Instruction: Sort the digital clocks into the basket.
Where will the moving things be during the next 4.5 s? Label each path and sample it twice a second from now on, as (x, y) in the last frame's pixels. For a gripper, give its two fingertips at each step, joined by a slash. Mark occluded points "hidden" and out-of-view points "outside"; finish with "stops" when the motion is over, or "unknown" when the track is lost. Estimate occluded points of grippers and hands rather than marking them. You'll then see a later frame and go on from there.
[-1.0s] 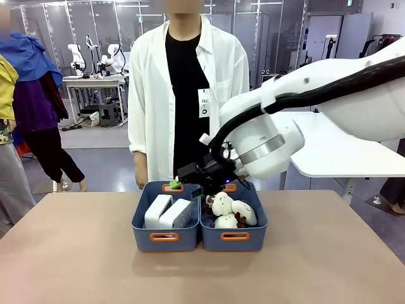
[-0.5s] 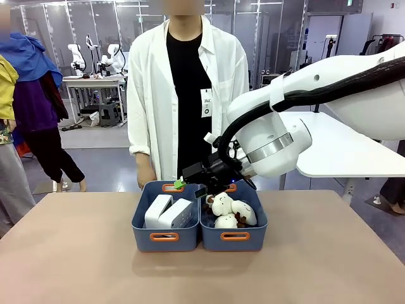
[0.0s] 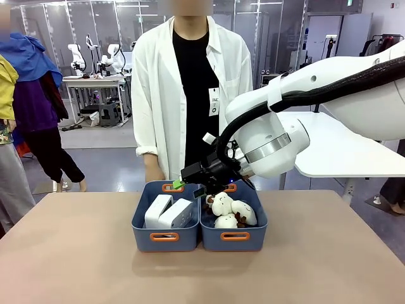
robot's right gripper: (193, 195)/(174, 185) (193, 195)/(174, 185) (188, 191)/(171, 176) (233, 157)/(234, 119) (229, 156)/(230, 117) (229, 156)/(230, 118) (237, 143)/(242, 102) (367, 124)/(379, 81) outside outside

